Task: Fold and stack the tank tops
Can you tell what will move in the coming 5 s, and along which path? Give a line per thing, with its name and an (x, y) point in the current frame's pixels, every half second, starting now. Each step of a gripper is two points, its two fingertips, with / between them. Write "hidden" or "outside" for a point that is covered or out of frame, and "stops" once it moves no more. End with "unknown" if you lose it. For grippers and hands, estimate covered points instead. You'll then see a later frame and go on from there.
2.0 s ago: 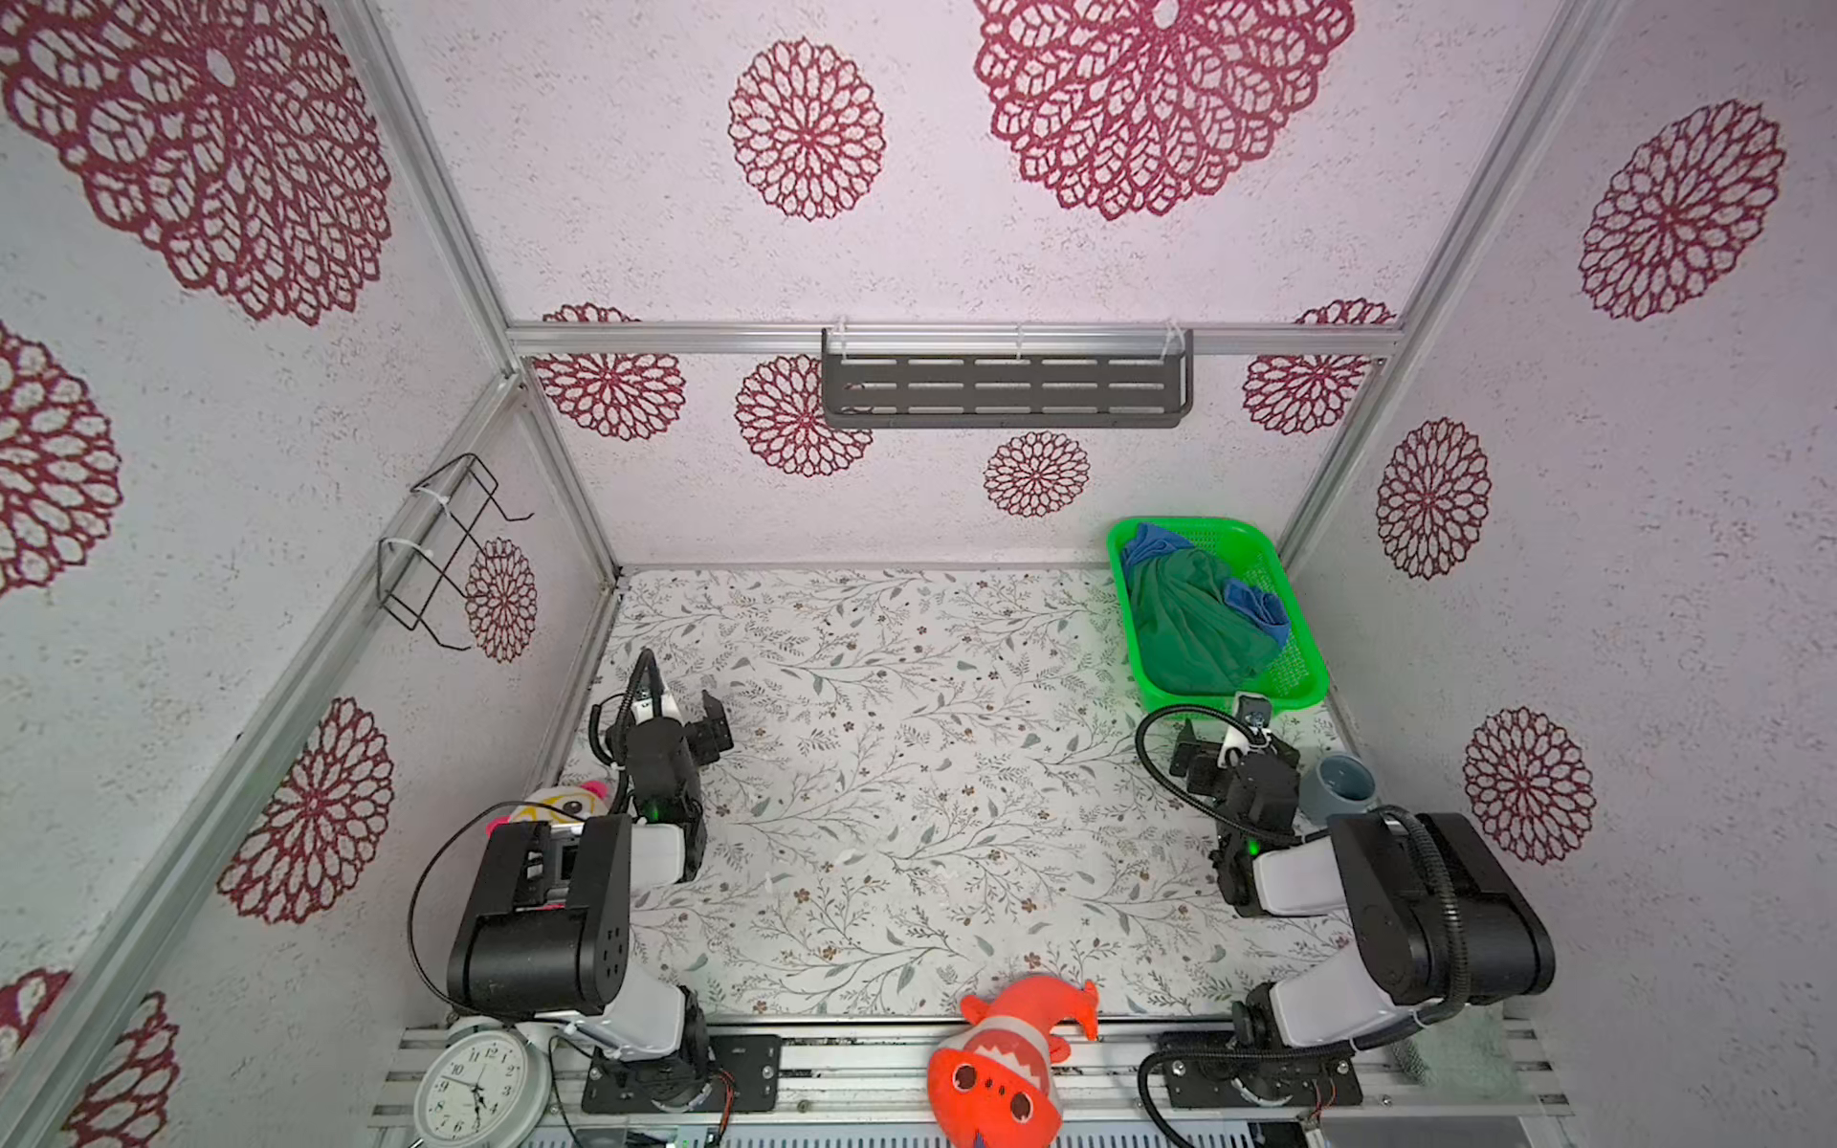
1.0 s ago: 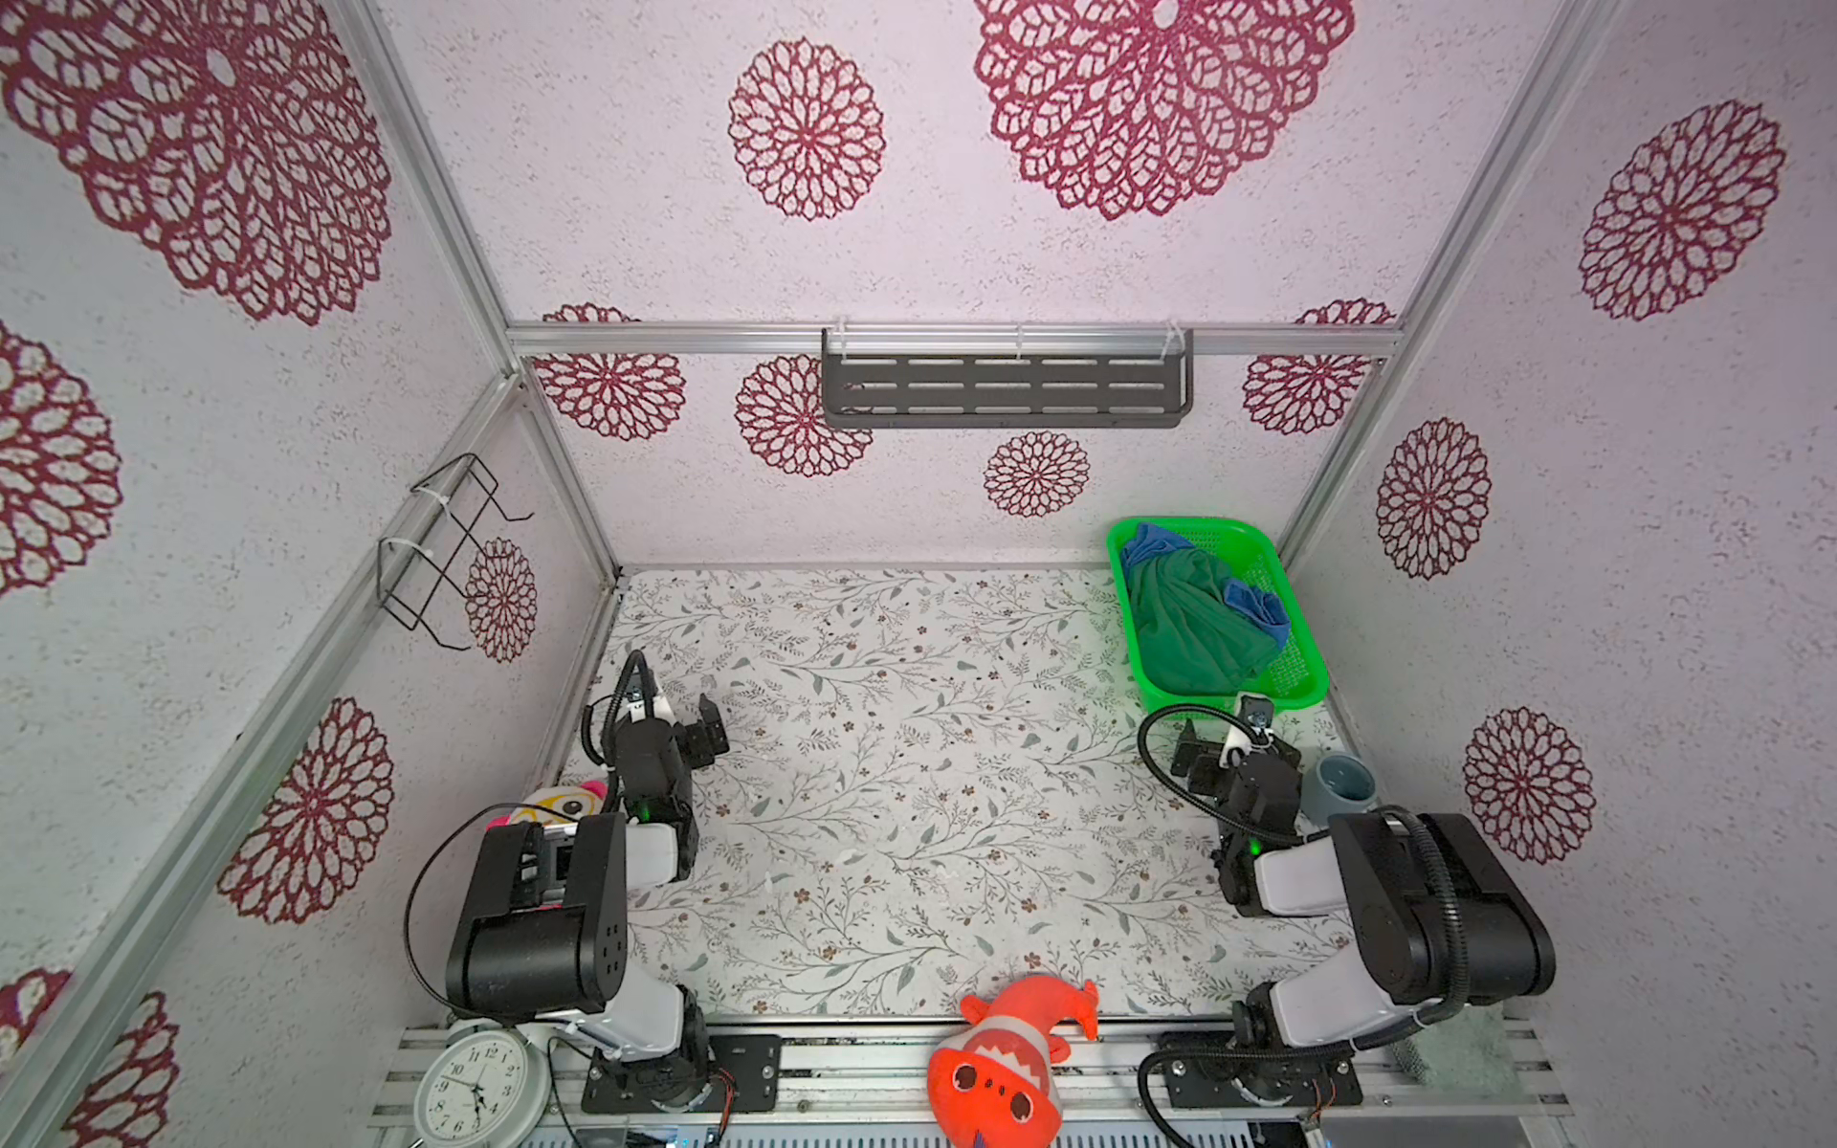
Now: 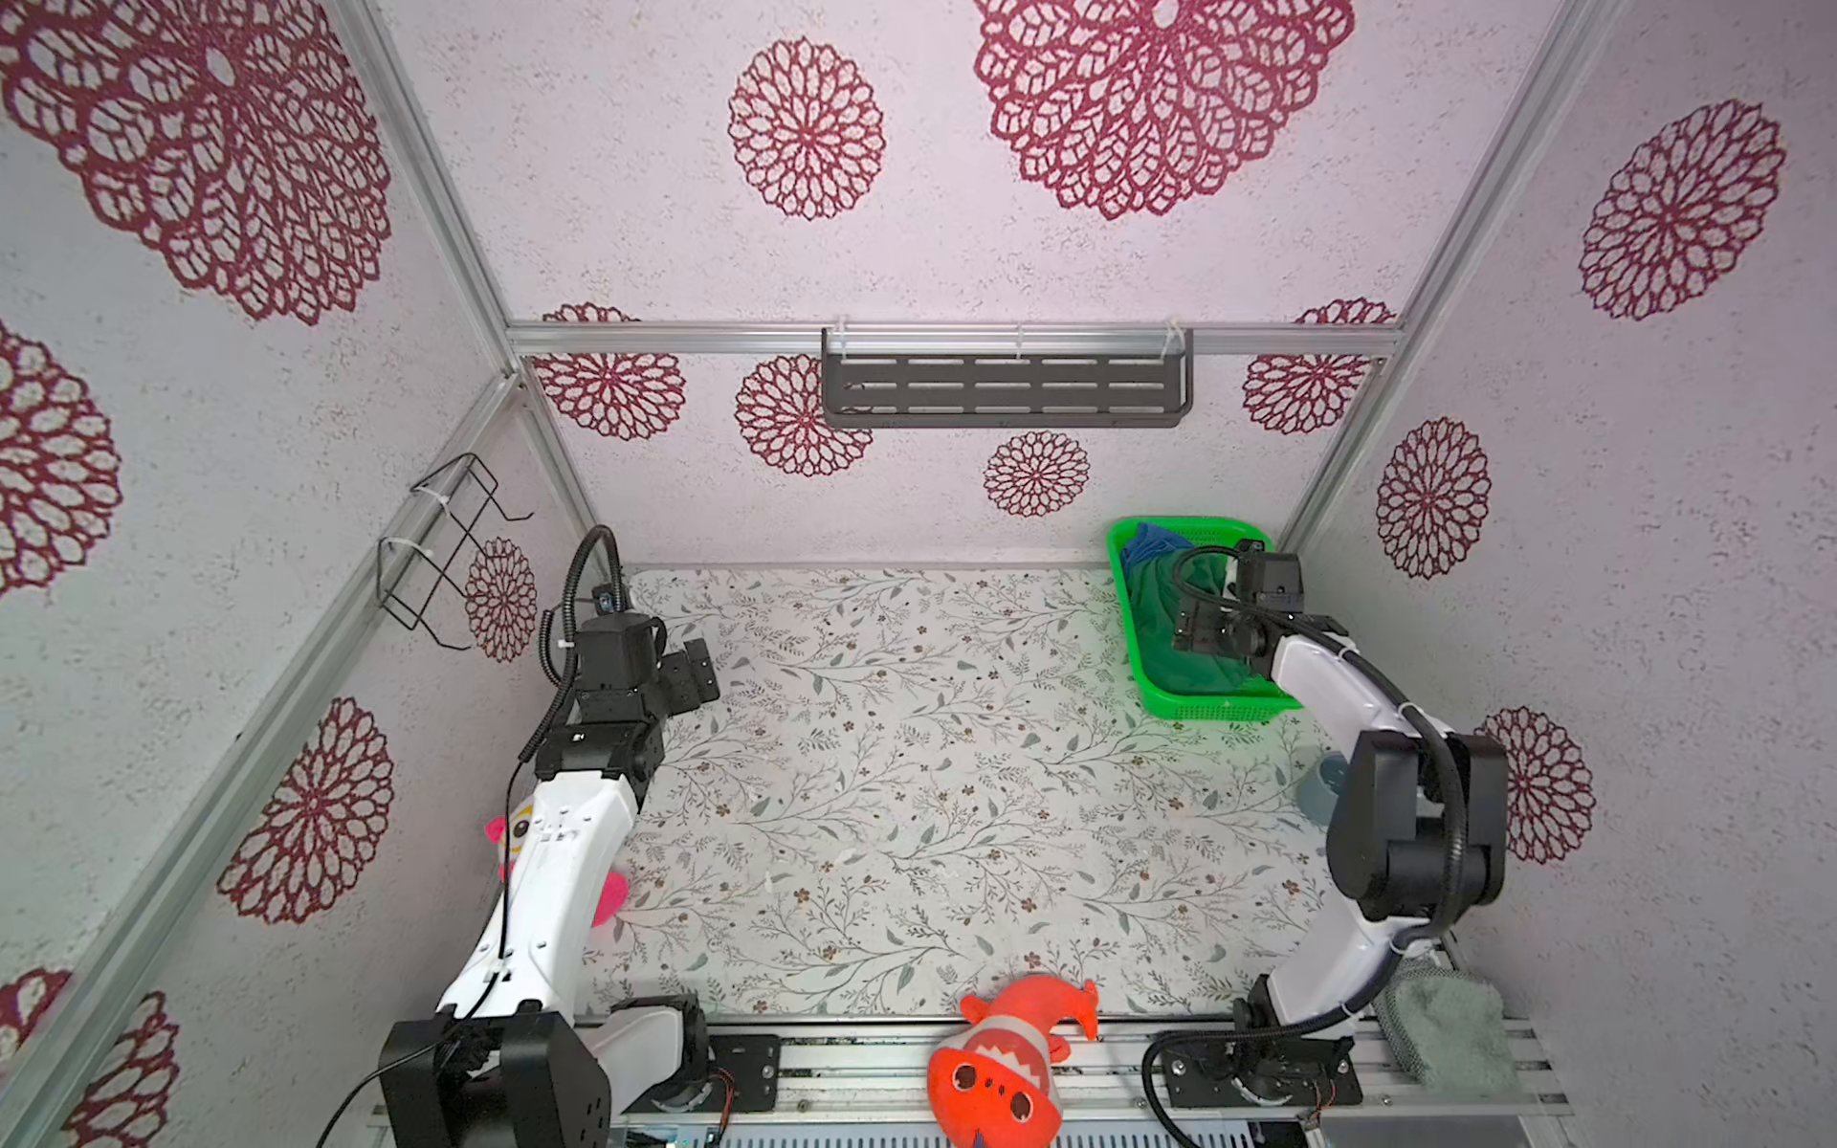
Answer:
green tank top: (1194, 623) (1196, 620) (1219, 583) (1146, 581) (941, 623) (952, 660) (964, 680) (964, 680) (964, 680) (967, 675) (957, 641)
robot's left gripper: (617, 675)/(695, 654) (629, 683)/(705, 664) (632, 684)/(708, 666) (639, 682)/(713, 663) (642, 682)/(716, 663) (648, 676)/(721, 657) (759, 680)/(803, 670) (902, 674)/(940, 668) (940, 692)/(944, 691) (935, 610)/(935, 610) (870, 511)/(870, 511)
robot's right gripper: (1184, 622)/(1254, 632) (1157, 623)/(1189, 631) (1220, 535)/(1221, 535) (1163, 418)/(1165, 417) (972, 513)/(973, 513) (1093, 611)/(1127, 621) (1052, 753)/(1088, 758) (1059, 765)/(1104, 771) (1046, 744)/(1086, 754) (1050, 717)/(1051, 718) (1097, 589)/(1099, 589)

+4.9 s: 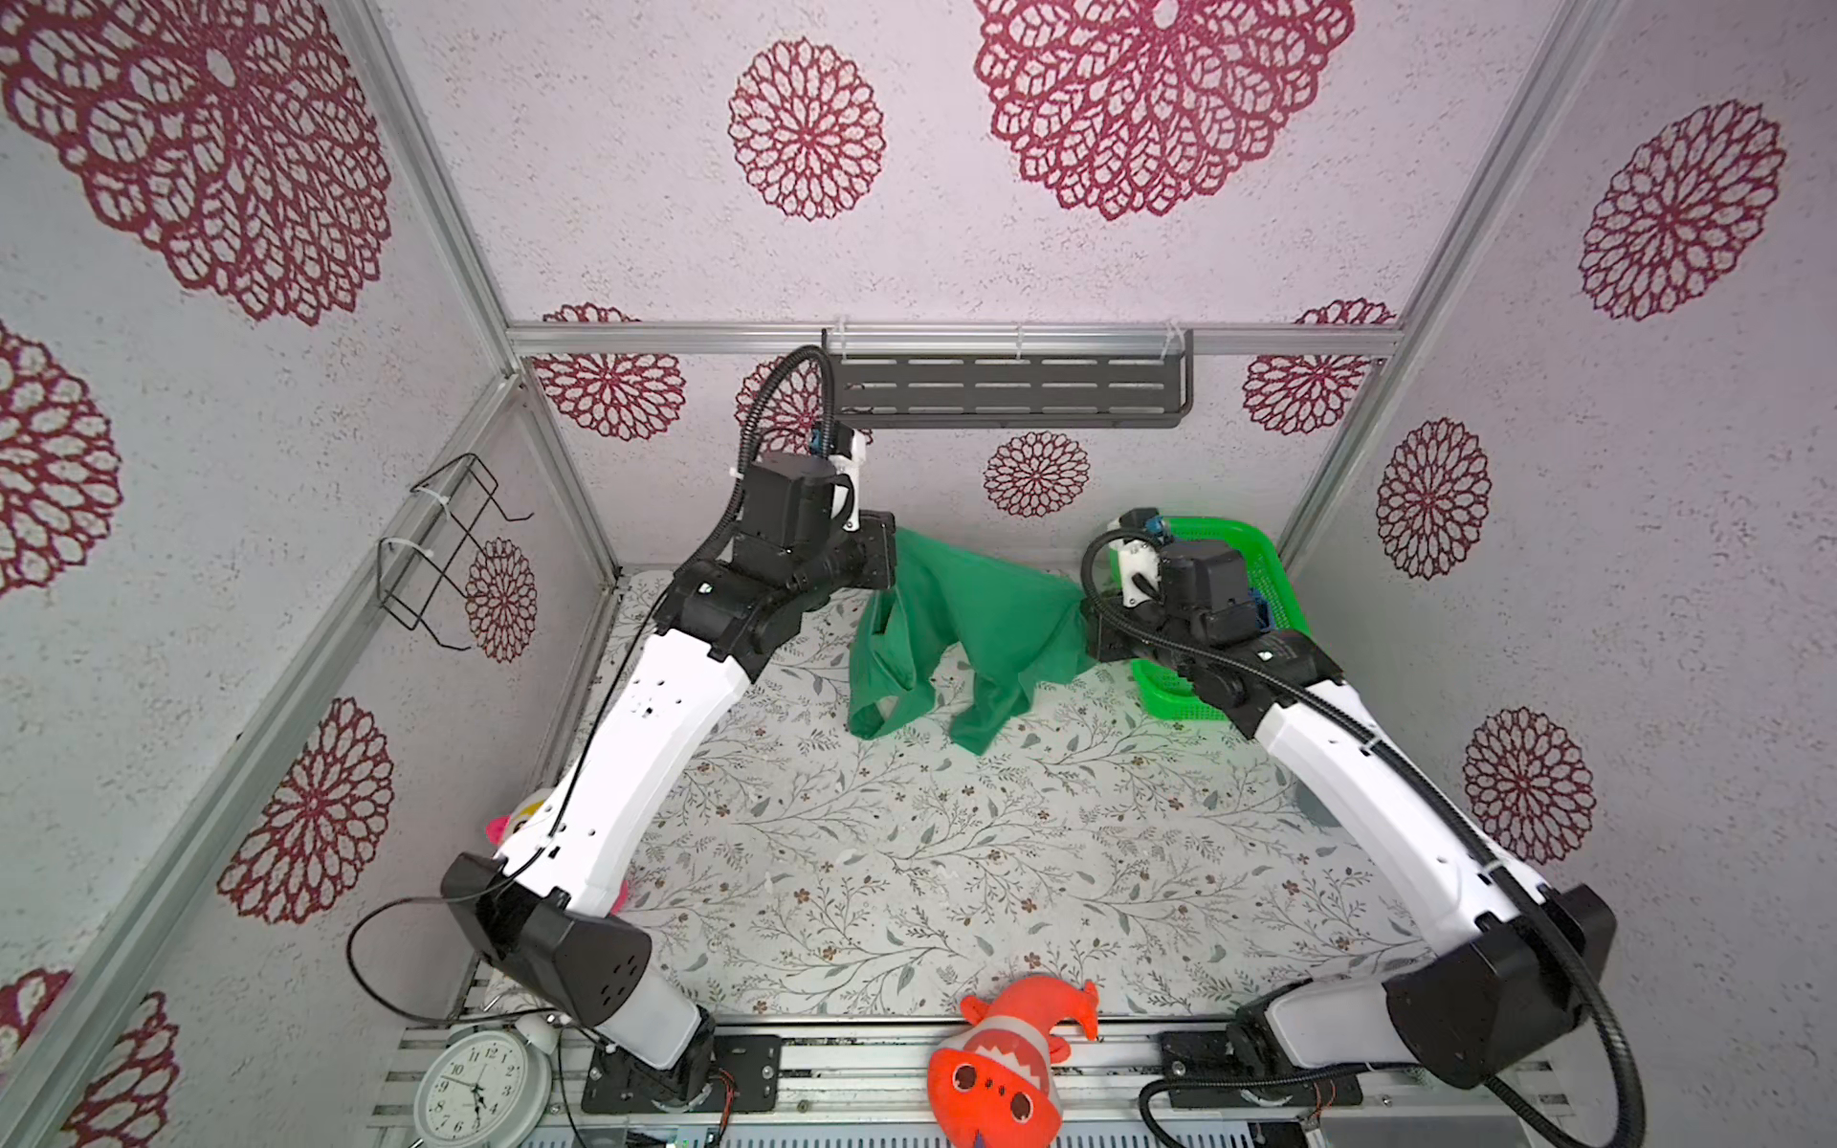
green tank top: (961, 626) (940, 702) (936, 731) (867, 696) (901, 726) (927, 746) stops
robot's left gripper: (885, 526)/(885, 526) (827, 558)/(827, 558) (822, 616)/(822, 616) (744, 560)/(744, 560) (849, 552)/(864, 560) (783, 637)/(826, 644) (818, 788)/(857, 780) (855, 773)/(855, 773) (834, 748)/(857, 744) (856, 816)/(862, 815) (848, 667)/(849, 667)
robot's right gripper: (1085, 607)/(1087, 607) (1098, 616)/(1099, 616) (1052, 684)/(1053, 684) (1010, 695)/(1011, 695) (1028, 687)/(1032, 688) (1062, 725)/(1084, 727) (1037, 771)/(1058, 775) (1055, 782)/(1056, 782) (1058, 751)/(1059, 751) (1073, 755)/(1074, 755) (1076, 779)/(1077, 780)

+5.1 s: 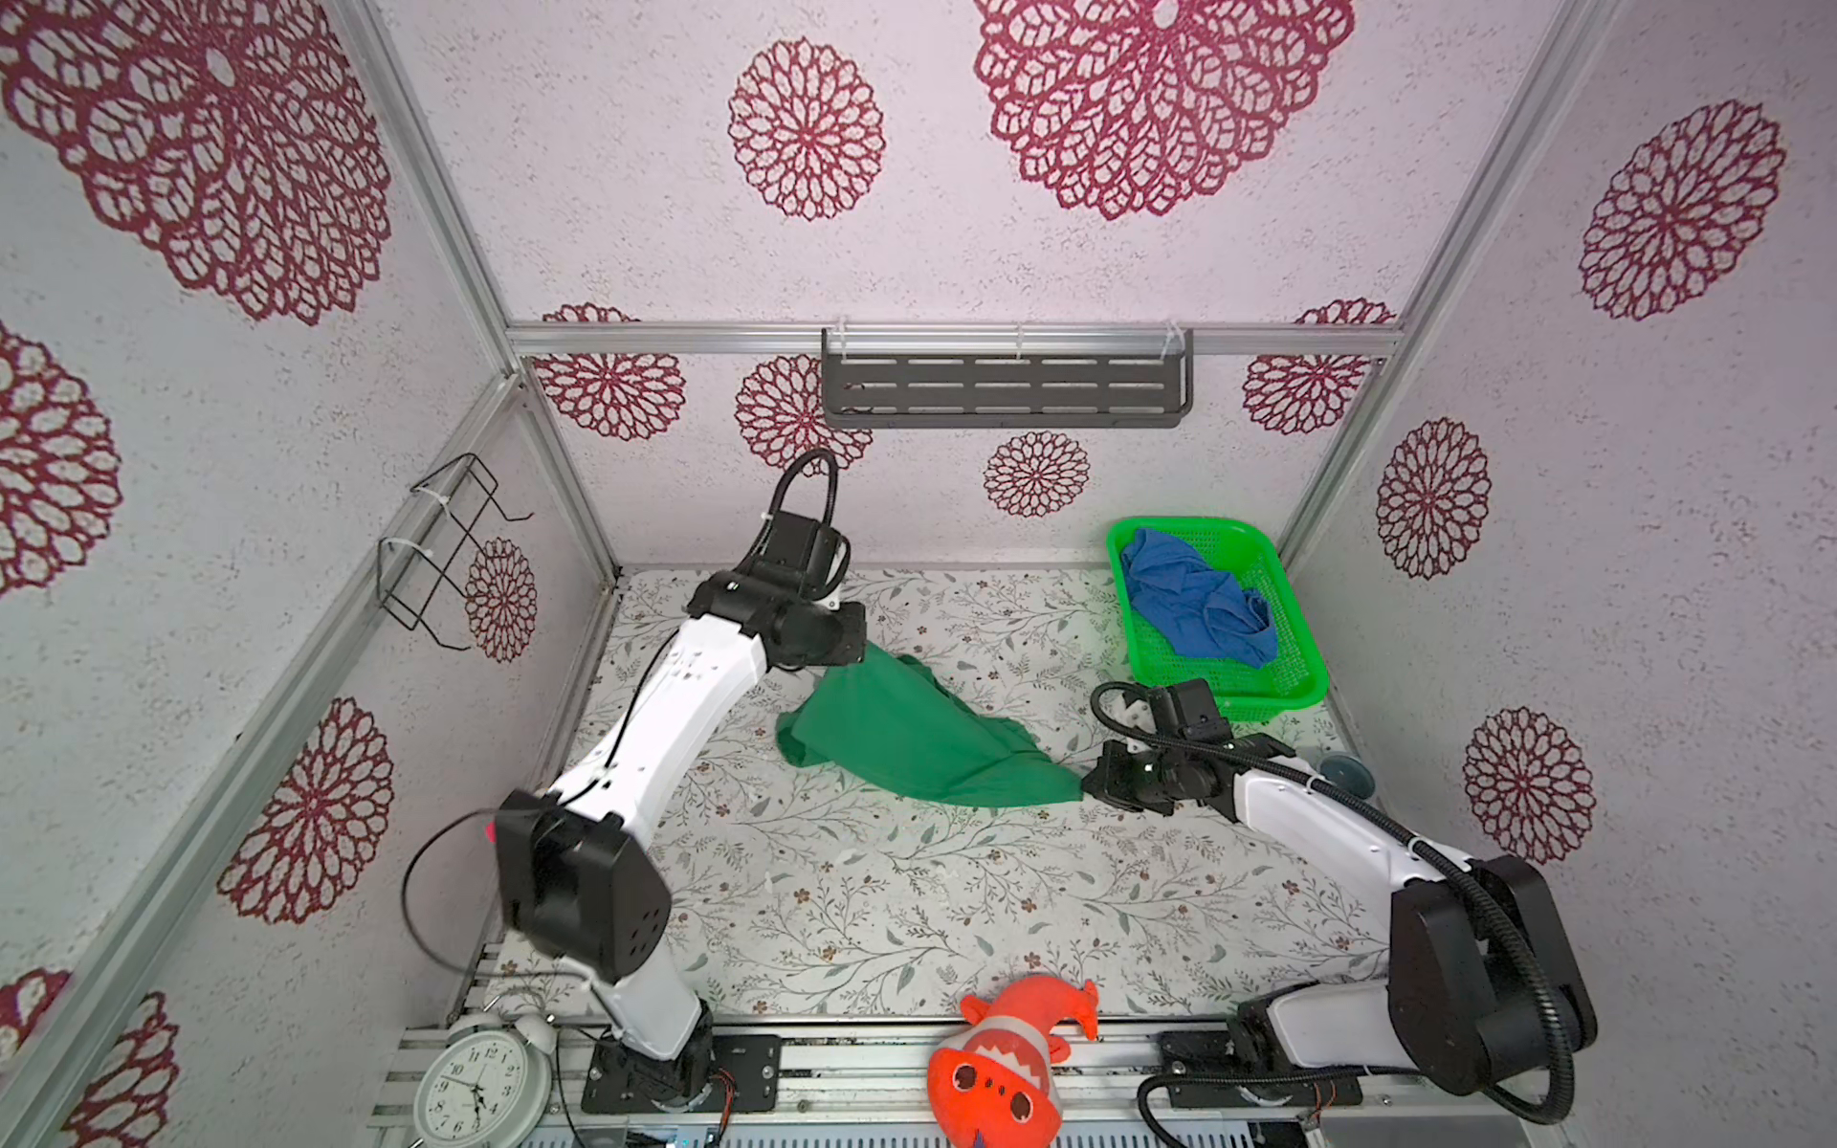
robot's left gripper: (851, 644)/(854, 644) (829, 712)/(867, 713) (815, 728)/(839, 722) (845, 736)/(855, 733) (850, 712)/(850, 712) (880, 801)/(889, 800) (843, 828)/(877, 823) (863, 844)/(885, 839) (875, 844)/(887, 841) (851, 844)/(896, 836) (877, 846)/(888, 842)
robot's right gripper: (1083, 785)/(1084, 786) (1104, 791)/(1121, 797) (1084, 779)/(1101, 783) (1083, 788)/(1102, 793) (1068, 804)/(1092, 809) (1069, 825)/(1084, 829) (1082, 812)/(1098, 815) (1082, 831)/(1099, 835) (1068, 830)/(1088, 836) (1098, 835)/(1099, 835) (1106, 831)/(1107, 831)

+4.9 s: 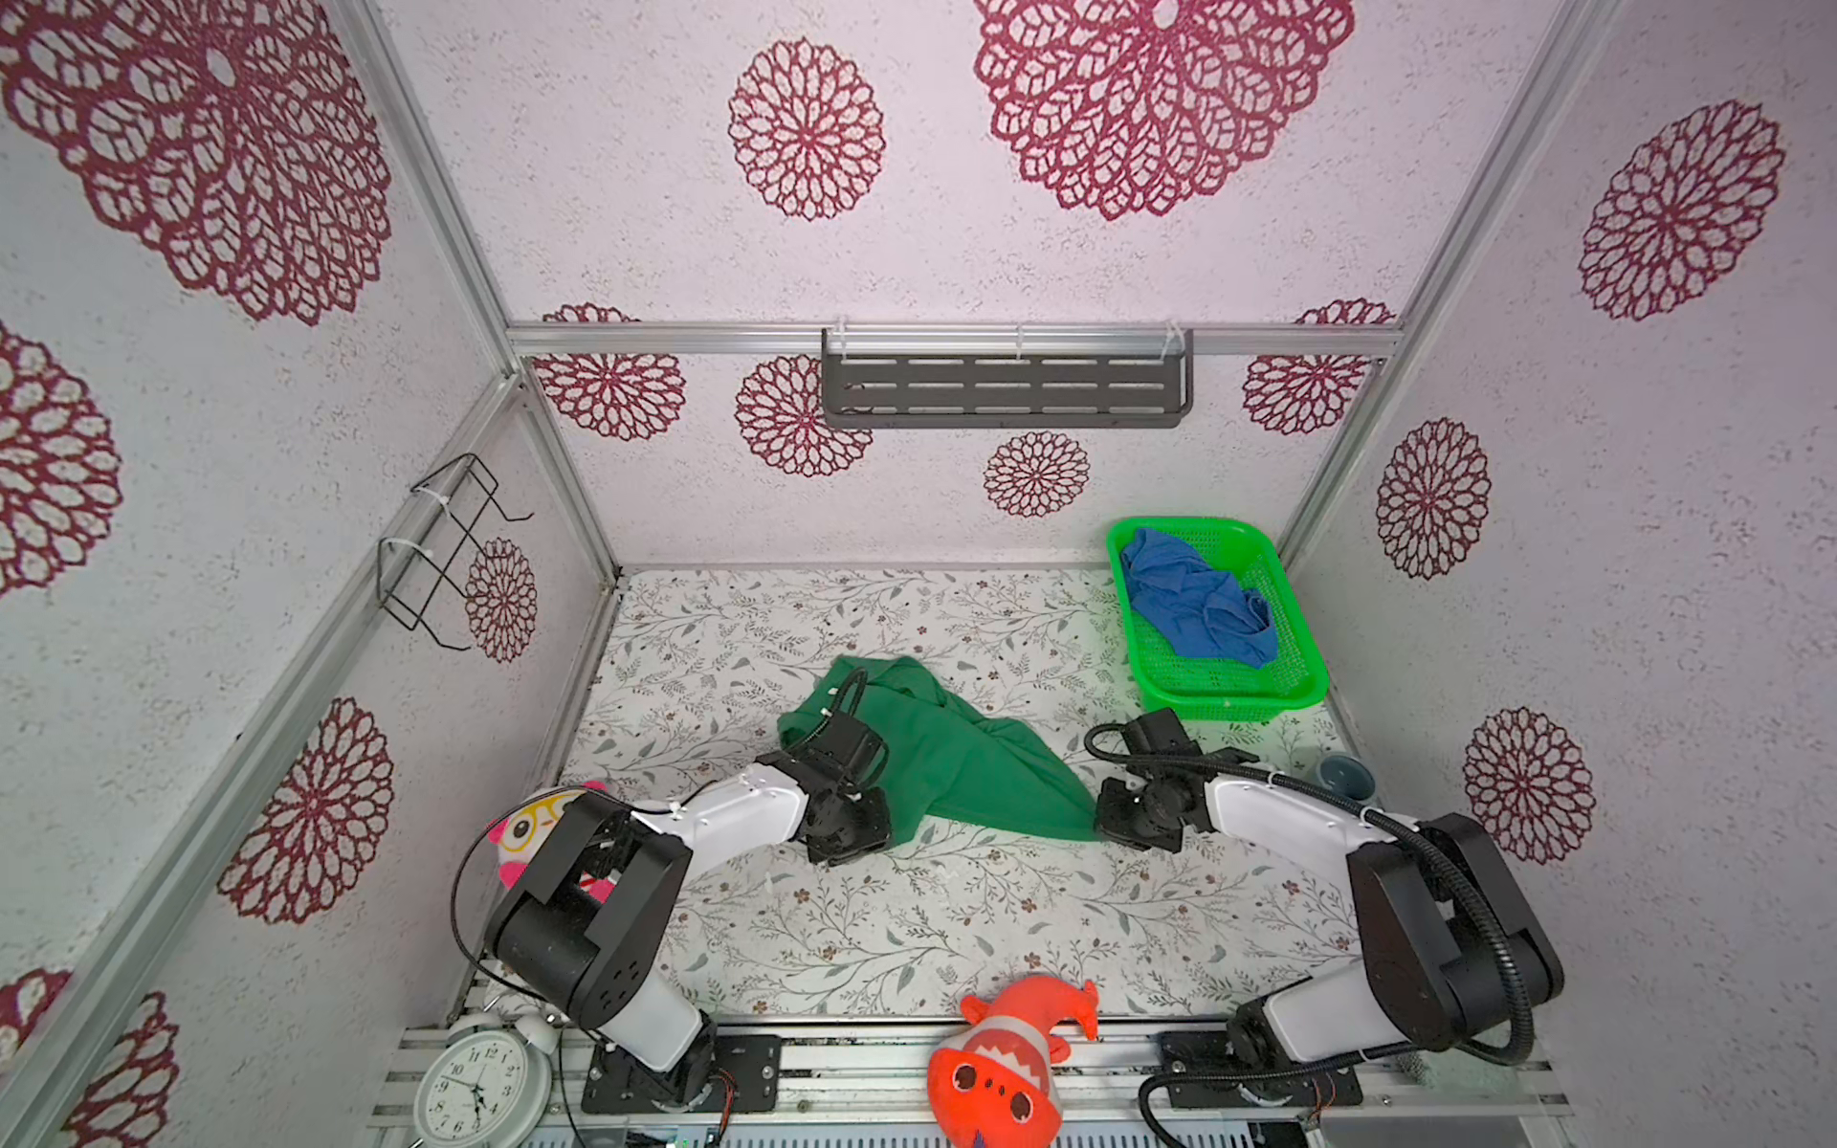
green tank top: (933, 755) (921, 726) (917, 649) (918, 640) (894, 676) (854, 697) (852, 716) (874, 733) stops
robot's left gripper: (867, 850)/(890, 843) (875, 772)/(876, 772) (763, 555)/(764, 555) (717, 504)/(718, 505) (736, 523)/(737, 523) (661, 568)/(662, 568) (714, 567)/(714, 568) (781, 582)/(782, 582) (743, 613)/(787, 599) (794, 769)/(828, 757) (803, 696)/(834, 683)
robot's right gripper: (1106, 831)/(1107, 832) (1096, 759)/(1097, 759) (1126, 577)/(1127, 577) (1179, 502)/(1180, 501) (1133, 523)/(1134, 523) (1141, 579)/(1142, 579) (1093, 568)/(1094, 567) (1038, 621)/(1040, 621) (1002, 610)/(1049, 612) (970, 721)/(982, 719) (967, 800)/(976, 799)

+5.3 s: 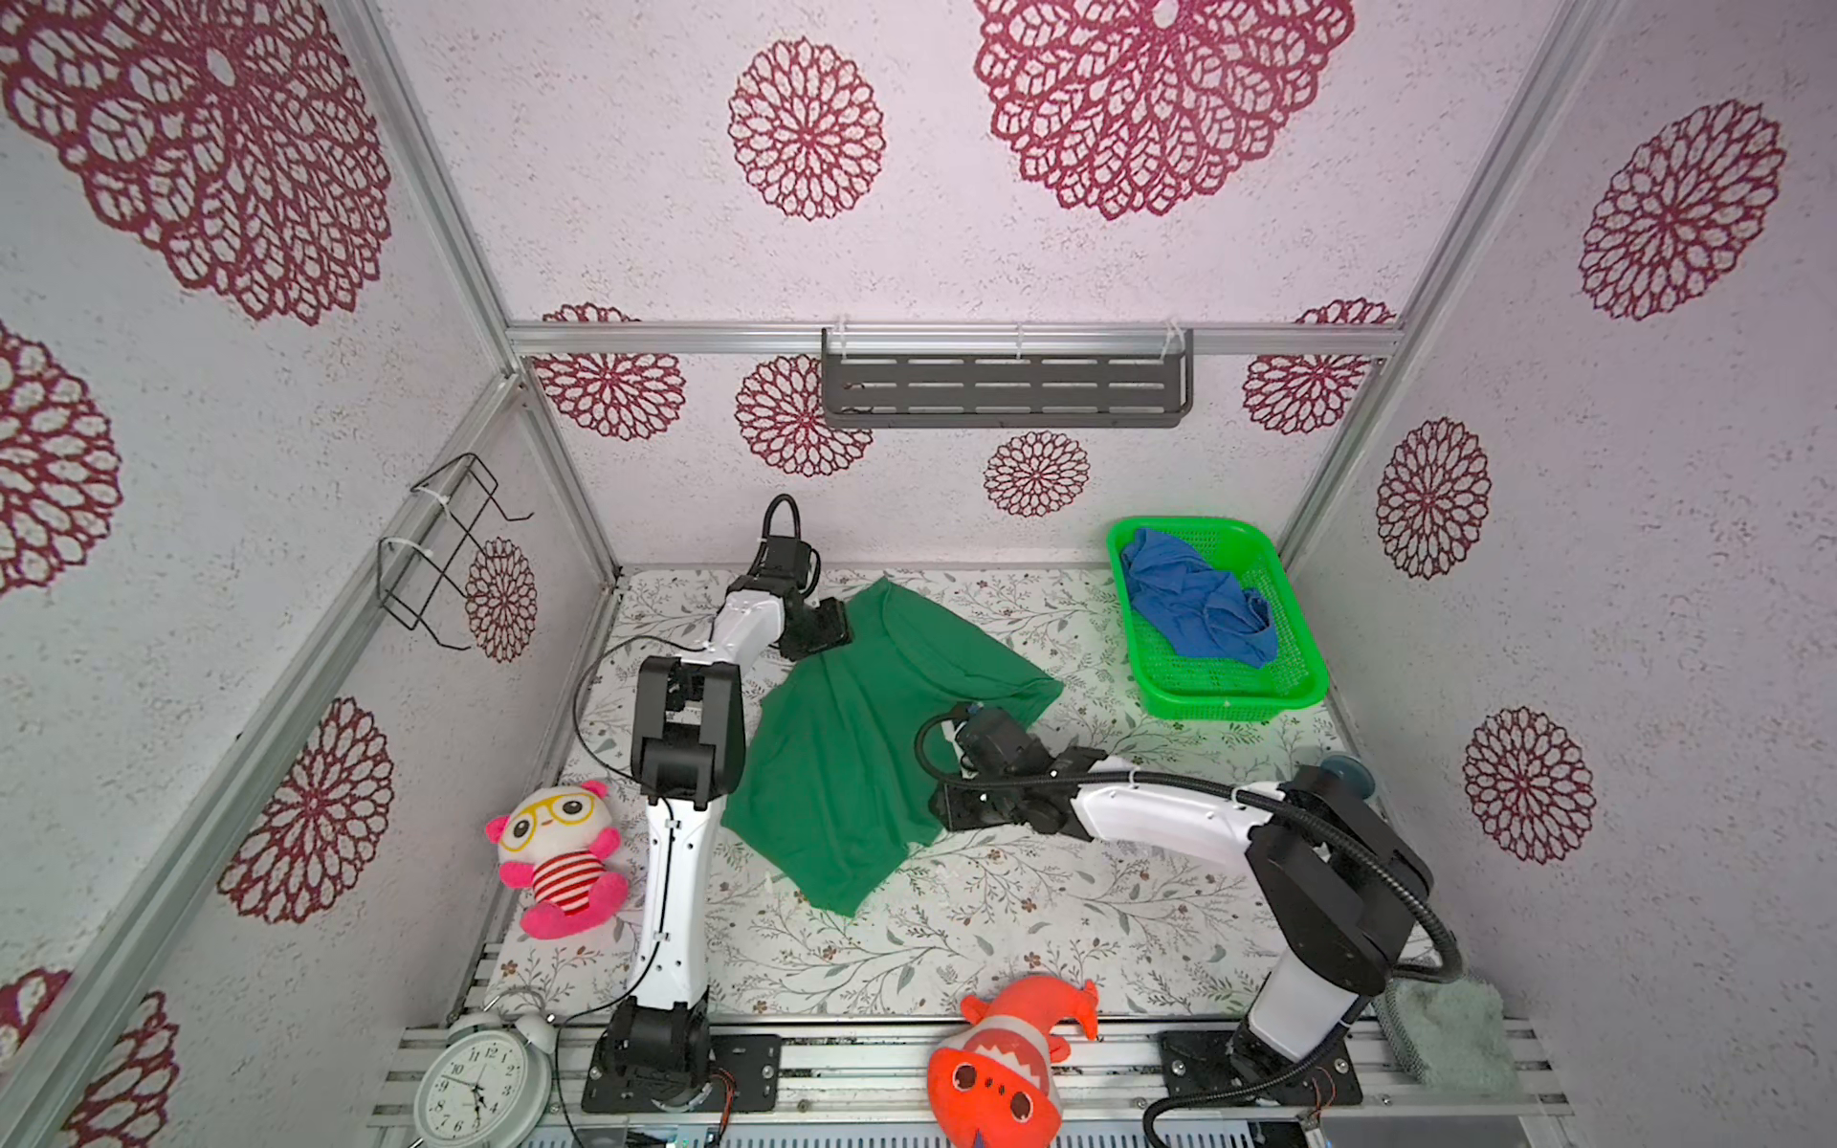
robot's left gripper: (823, 646)/(854, 635) (801, 690)/(839, 679) (819, 820)/(855, 805) (780, 785)/(817, 771) (761, 723)/(800, 718) (771, 724)/(814, 719) (811, 820)/(853, 810) (783, 824)/(824, 810) (781, 823)/(823, 809) (779, 824)/(820, 811) (766, 824)/(808, 810)
robot's right gripper: (932, 806)/(951, 804) (1031, 694)/(1040, 694) (1022, 702)/(1030, 702) (1055, 752)/(1062, 752) (1031, 851)/(1062, 852) (1011, 761)/(1081, 752) (980, 733)/(1042, 718) (989, 740)/(1051, 725) (1068, 729)/(1135, 723) (1003, 768)/(1069, 749) (1087, 767)/(1156, 766)

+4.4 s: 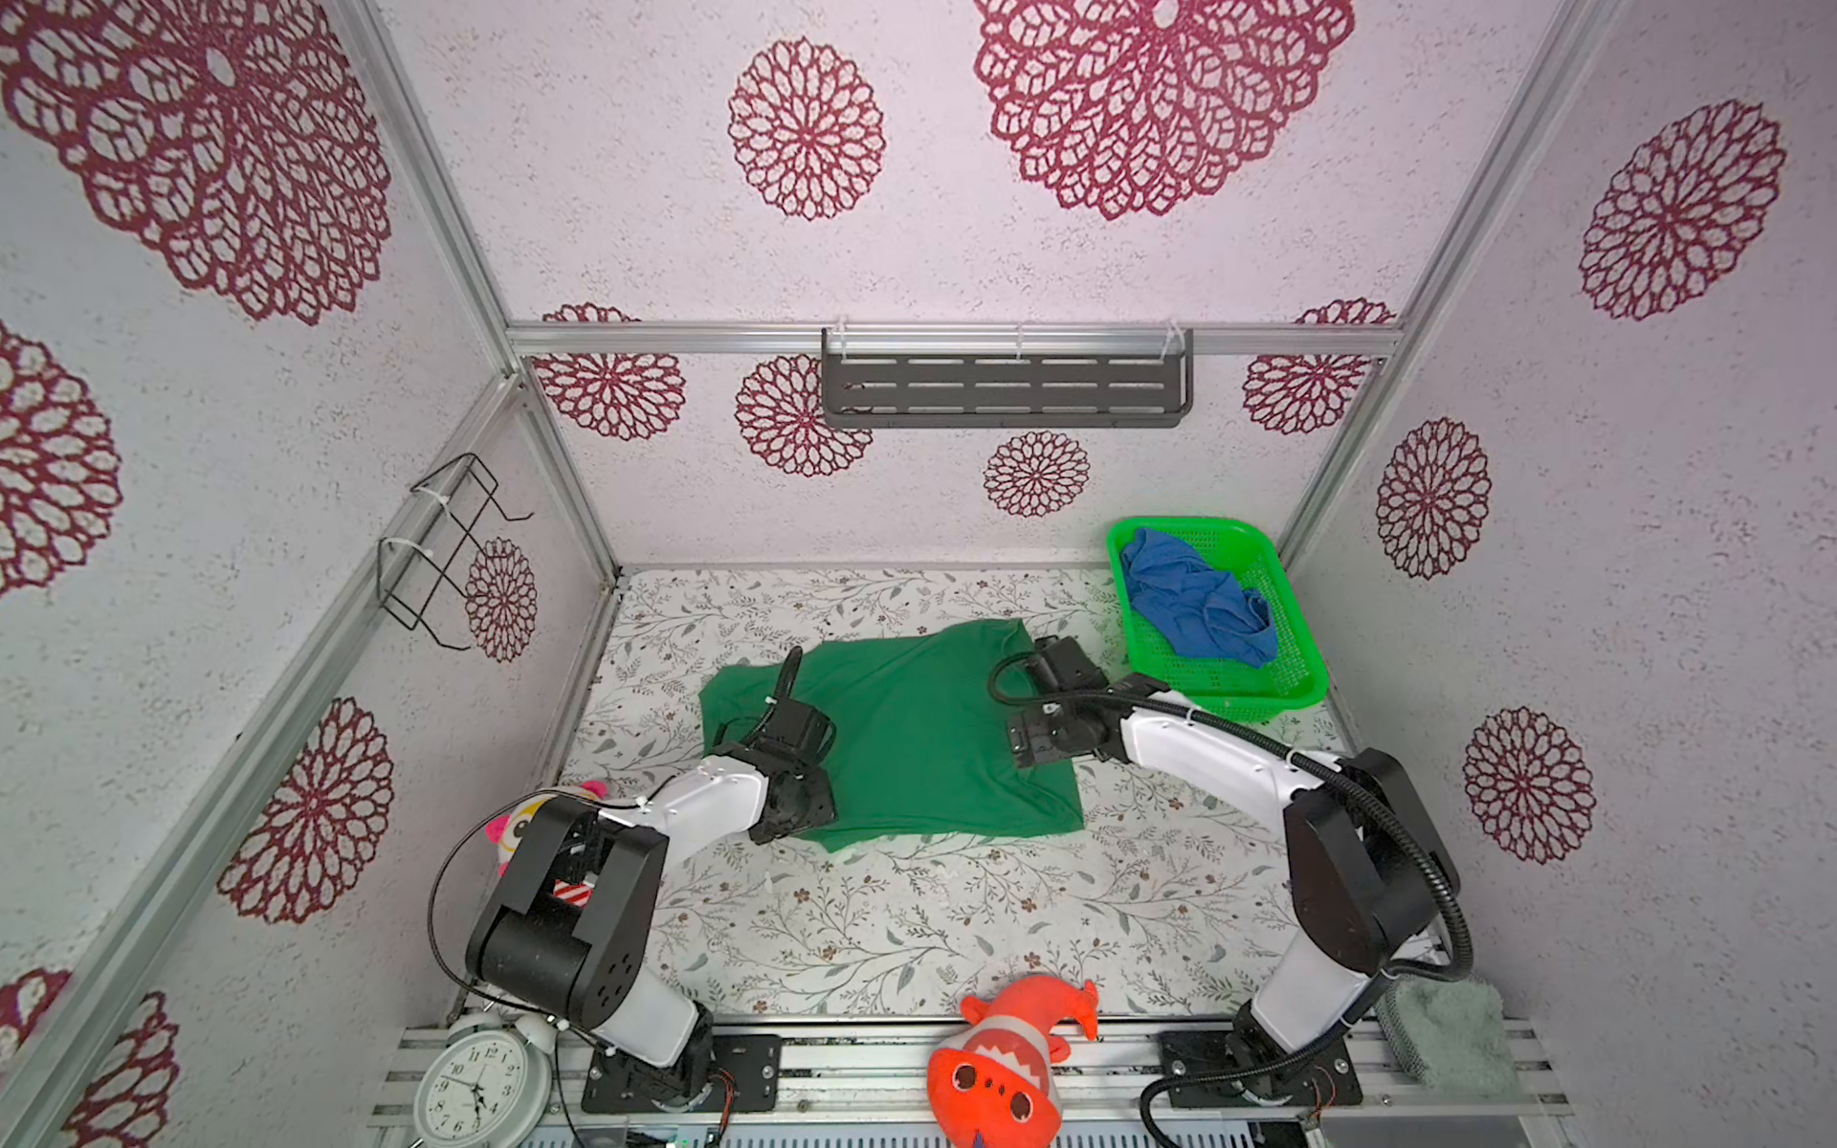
robot's left gripper: (780, 823)/(822, 810) (769, 824)/(812, 810) (753, 832)/(796, 818) (737, 846)/(781, 833) (734, 842)/(779, 828) (785, 863)/(829, 851) (798, 882)/(833, 871) (816, 873)/(816, 873) (805, 882)/(812, 880) (808, 880)/(842, 867) (822, 869)/(846, 859)
robot's right gripper: (1021, 742)/(1089, 727) (1084, 782)/(1152, 778) (1048, 708)/(1114, 707) (1102, 783)/(1169, 783) (1069, 825)/(1081, 826) (1050, 836)/(1069, 839) (1056, 836)/(1066, 838) (1071, 850)/(1072, 851) (1080, 863)/(1081, 863) stops

